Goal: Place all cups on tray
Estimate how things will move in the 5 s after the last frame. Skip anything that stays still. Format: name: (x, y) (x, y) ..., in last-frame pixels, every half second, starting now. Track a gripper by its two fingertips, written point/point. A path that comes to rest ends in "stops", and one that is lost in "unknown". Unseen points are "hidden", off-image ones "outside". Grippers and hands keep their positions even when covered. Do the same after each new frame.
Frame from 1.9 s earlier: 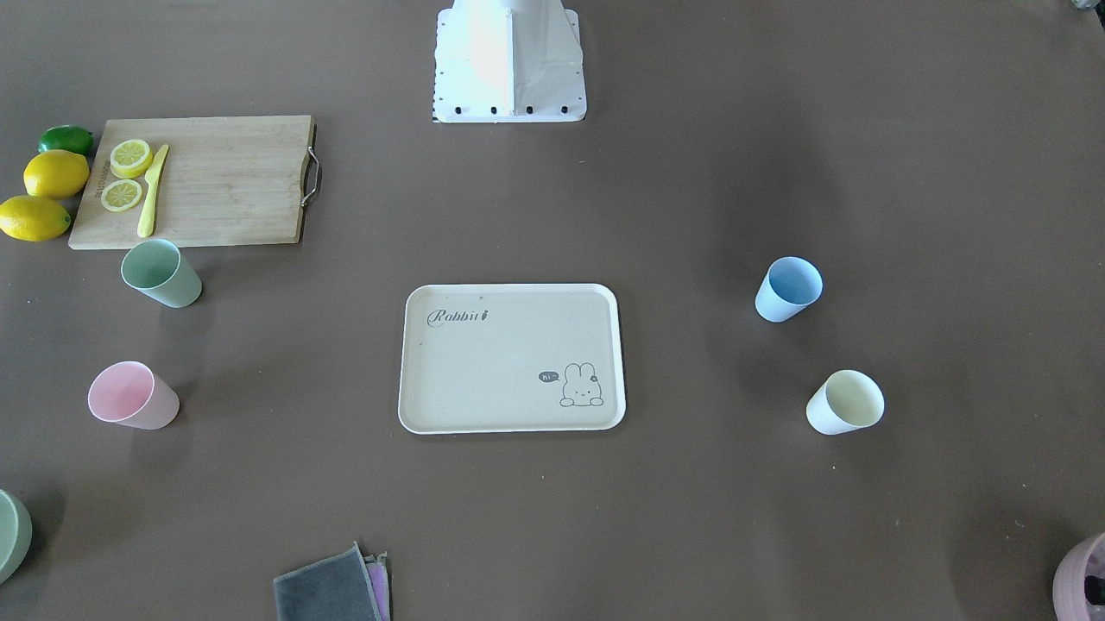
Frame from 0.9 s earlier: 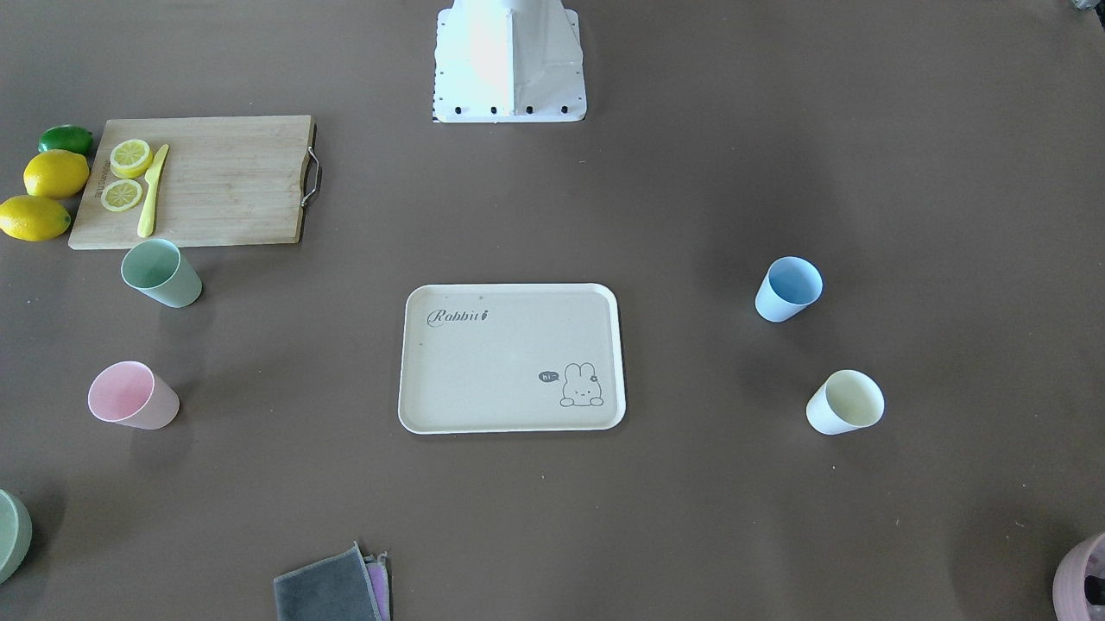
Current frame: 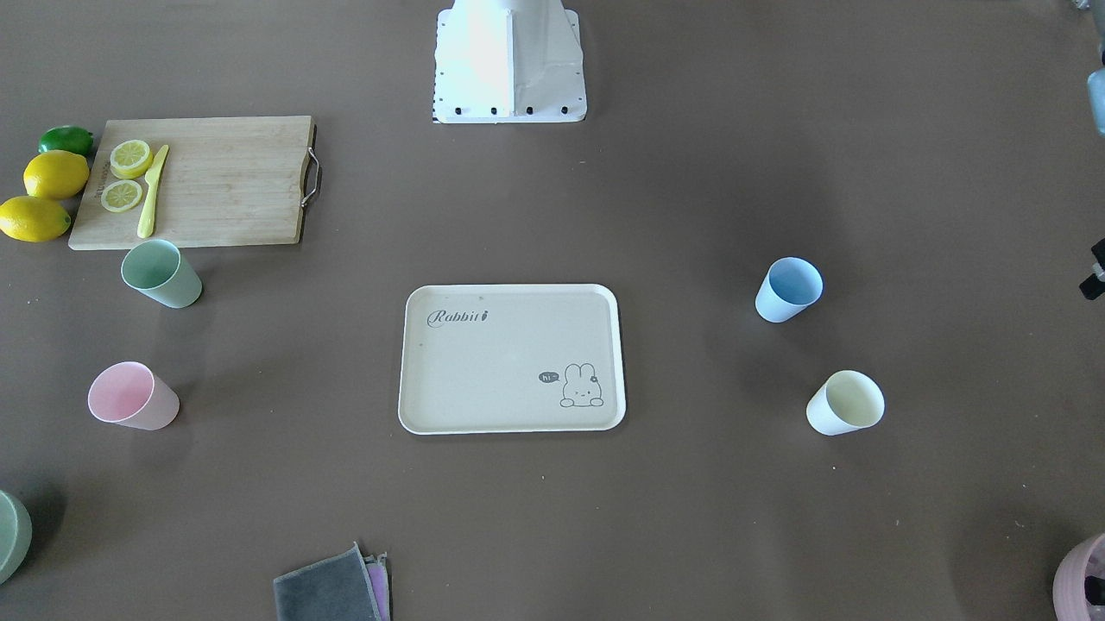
cream cup: (844, 402) (844, 402) (844, 402) (843, 402) (791, 410) (728, 405) (659, 394) (590, 384) stops
robot's left gripper: outside/(1089, 296) (1023, 378)/(958, 363) (923, 406)/(861, 395) (888, 414)/(849, 407) (829, 421)/(827, 421) (693, 403)/(691, 403) (612, 390)/(610, 390) (611, 386)/(592, 384) (759, 400)/(685, 389) (854, 398)/(774, 382) (861, 397)/(782, 381)
robot's right gripper: outside (23, 315)/outside (38, 317)/outside (39, 317)/outside (39, 317)/outside (39, 317)/outside (42, 316)/outside (49, 313)/outside (100, 299)/(27, 299) (143, 270)/(74, 270) (157, 265)/(98, 266)

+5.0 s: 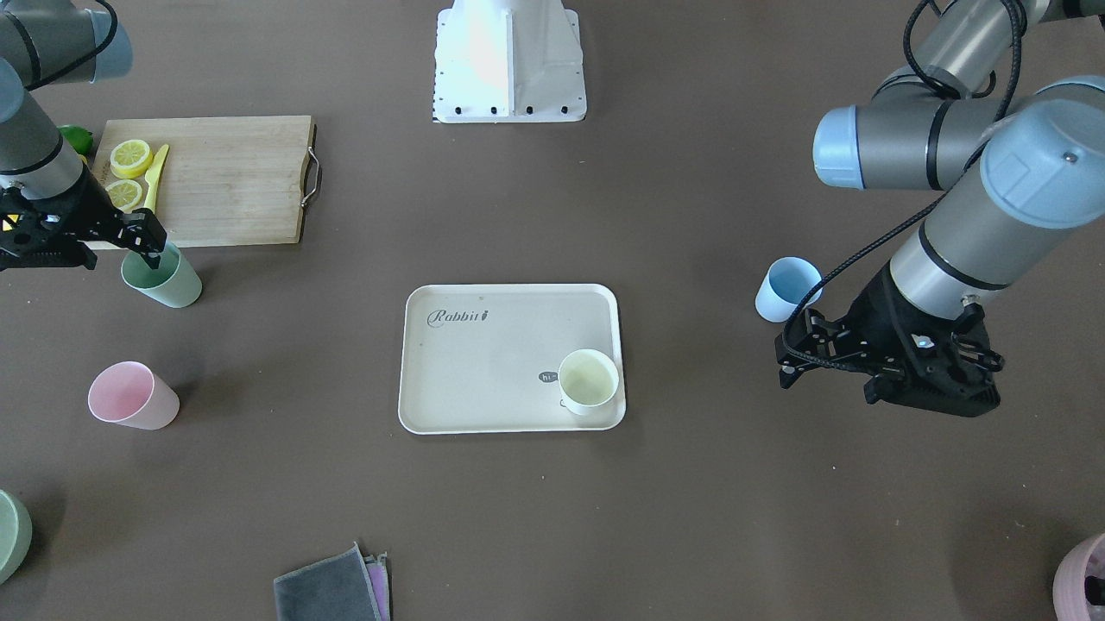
green cup: (161, 273) (237, 280) (313, 287) (382, 294) (431, 304) (447, 307) stops
blue cup: (787, 288) (787, 288) (787, 288) (787, 288) (787, 288) (787, 288) (787, 288) (787, 288) (758, 289) (718, 292) (663, 298)
robot's left gripper: (861, 397)/(782, 381) (861, 397)/(781, 381) (860, 395)/(782, 379) (863, 394)/(787, 378) (863, 393)/(787, 377) (867, 381)/(793, 365) (889, 314)/(823, 301) (844, 290)/(786, 282) (812, 294)/(773, 288) (736, 304)/(719, 301) (687, 296)/(685, 296)
robot's right gripper: (156, 265)/(99, 266) (151, 275)/(147, 276) (236, 288)/(232, 288) (381, 299)/(378, 298) (428, 303)/(423, 302) (424, 322)/(365, 316) (268, 370)/(188, 369) (146, 381)/(57, 386) (113, 378)/(24, 387) (93, 377)/(5, 386) (84, 378)/outside

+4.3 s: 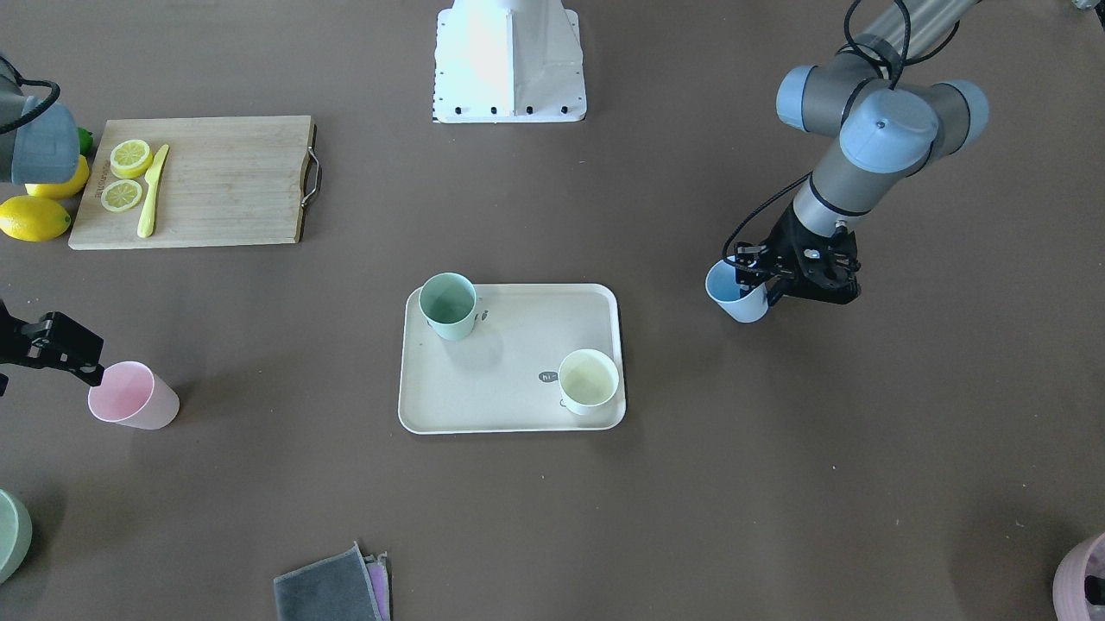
blue cup: (737, 290) (678, 298) (635, 297) (594, 295) (579, 299) stops
pink cup: (133, 395) (133, 395) (133, 395) (133, 395) (133, 395) (133, 395) (133, 395) (133, 395) (177, 396) (243, 397) (307, 390)
robot's left gripper: (766, 302)/(739, 297) (693, 298)/(692, 298) (672, 294)/(671, 294) (619, 292)/(618, 292) (600, 294)/(599, 294) (648, 298)/(604, 295) (827, 333)/(753, 322) (861, 339)/(785, 327) (858, 340)/(783, 328) (865, 339)/(790, 327) (1000, 337)/(921, 321)
robot's right gripper: (96, 378)/(8, 387) (86, 378)/outside (83, 378)/outside (76, 375)/outside (76, 375)/outside (87, 380)/(3, 388) (119, 392)/(45, 401) (145, 387)/(97, 392) (156, 400)/(152, 400) (270, 399)/(267, 399) (390, 372)/(388, 372)

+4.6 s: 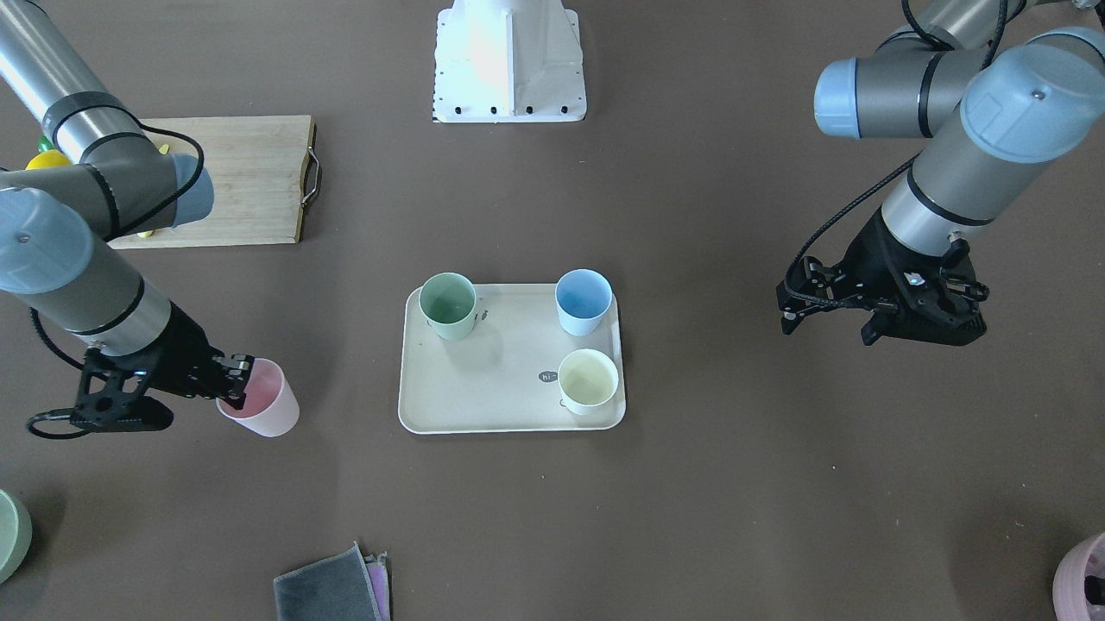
pink cup: (257, 397) (321, 388) (385, 379) (447, 371) stops
robot's left gripper: (878, 339)/(803, 327) (1024, 334)/(944, 318) (1046, 329)/(966, 313) (1050, 322)/(973, 308) (1078, 283)/(1009, 277) outside outside outside outside stops
robot's right gripper: (302, 395)/(300, 395) (407, 368)/(402, 367) (441, 369)/(407, 365) (415, 393)/(345, 387) (186, 418)/(102, 422) outside outside outside outside outside outside

